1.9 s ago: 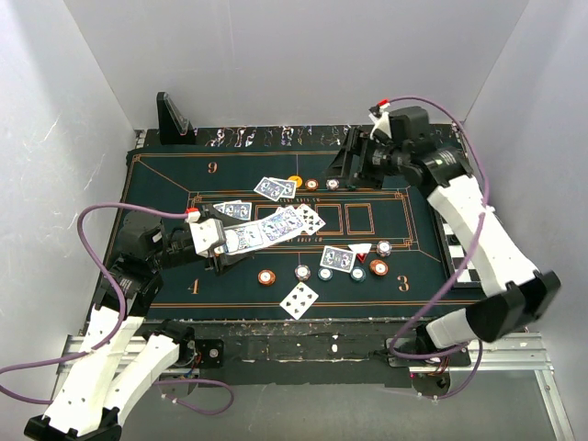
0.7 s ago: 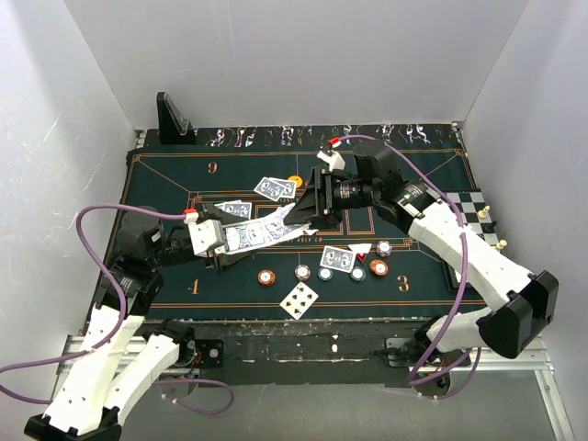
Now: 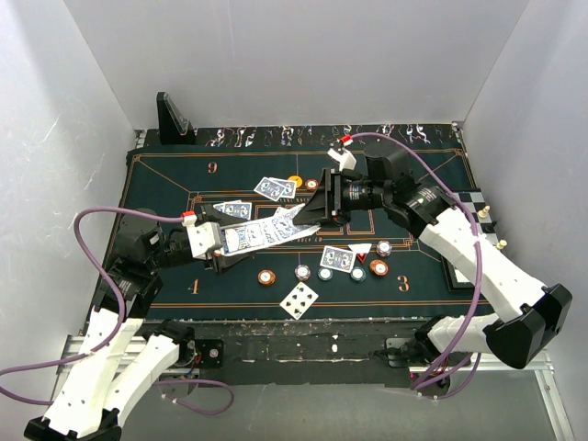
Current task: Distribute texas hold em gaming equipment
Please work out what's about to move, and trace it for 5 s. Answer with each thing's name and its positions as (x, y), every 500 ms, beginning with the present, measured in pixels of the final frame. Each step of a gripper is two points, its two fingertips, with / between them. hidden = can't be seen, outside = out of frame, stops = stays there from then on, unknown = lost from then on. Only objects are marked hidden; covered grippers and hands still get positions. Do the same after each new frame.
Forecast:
blue-backed playing card: (292, 222) (295, 219) (299, 216) (300, 213) (300, 206) (305, 191) (324, 167) (321, 205) (319, 214) (319, 221) (320, 222)
robot's right gripper: (293, 219)/(299, 222) (299, 215)/(303, 217) (306, 210)/(310, 211) (309, 210)/(313, 210) (310, 206)/(310, 206) (310, 187)/(310, 187) (334, 162)/(334, 162) (327, 201)/(327, 201) (325, 209)/(325, 209) (330, 221)/(330, 221) (331, 223)/(331, 223)

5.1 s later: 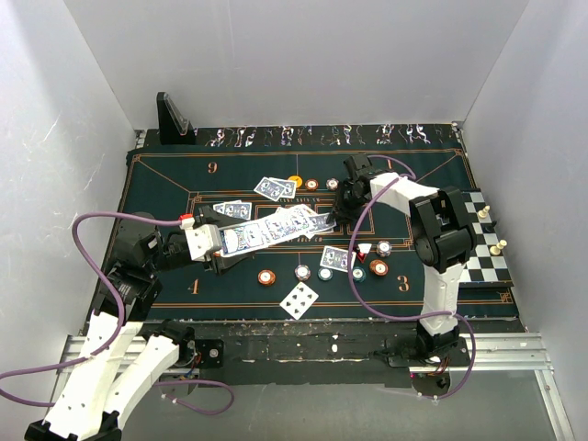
deck of blue-backed cards: (266, 231) (266, 232) (265, 232) (265, 230) (262, 228) (261, 223) (261, 223) (258, 224) (252, 225) stops
robot's right gripper: (329, 222)/(333, 224) (331, 221)/(347, 227) (311, 179)/(330, 183) (293, 213)/(313, 212) (293, 214)/(313, 213) (308, 212)/(328, 212) (299, 221)/(319, 219) (287, 224)/(307, 220) (276, 225)/(296, 220) (272, 228)/(292, 222) (304, 217)/(326, 213)

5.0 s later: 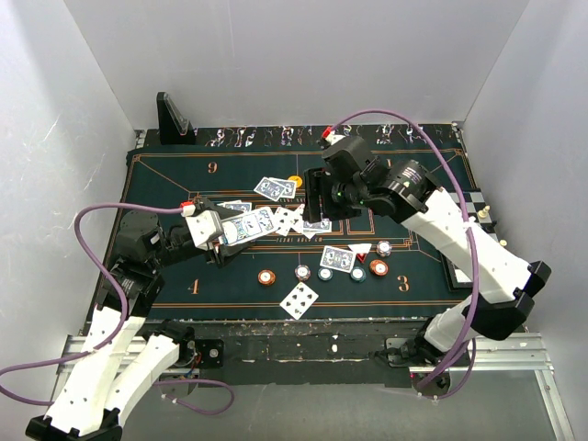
robot's left gripper: (245, 214)/(255, 239) (245, 215)/(255, 239) (245, 213)/(255, 237) (245, 213)/(255, 237) (245, 212)/(255, 236) (243, 207)/(258, 241) (245, 210)/(260, 248) (242, 212)/(256, 250) (244, 216)/(256, 248) (245, 221)/(254, 246) (244, 227)/(252, 251)
robot's right gripper: (303, 217)/(325, 213) (272, 220)/(294, 213) (310, 204)/(331, 209) (271, 204)/(278, 214) (251, 225)/(253, 228) (251, 225)/(251, 226) (250, 230)/(251, 230) (248, 232)/(249, 233) (249, 235)/(250, 236) (248, 236)/(248, 236) (252, 238)/(261, 243)

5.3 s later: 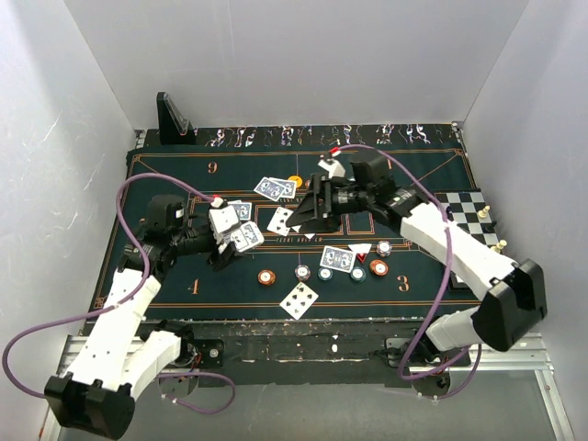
deck of blue-backed cards: (243, 238) (233, 259) (230, 270) (229, 274) (228, 279) stops
robot's left gripper: (235, 231)/(244, 253) (229, 255)/(233, 276) (229, 262)/(230, 284) (230, 262)/(229, 284) (231, 263)/(227, 296) (221, 222)/(229, 253) (199, 218)/(221, 237) (186, 219)/(214, 230) (175, 220)/(203, 223) (174, 209)/(201, 211) (178, 207)/(204, 206)
robot's right gripper: (285, 224)/(296, 231) (306, 229)/(317, 237) (315, 222)/(326, 231) (318, 220)/(328, 229) (318, 220)/(328, 230) (320, 225)/(334, 236) (342, 238)/(364, 243) (368, 243)/(395, 251) (385, 238)/(411, 247) (410, 224)/(435, 238) (424, 212)/(449, 225)

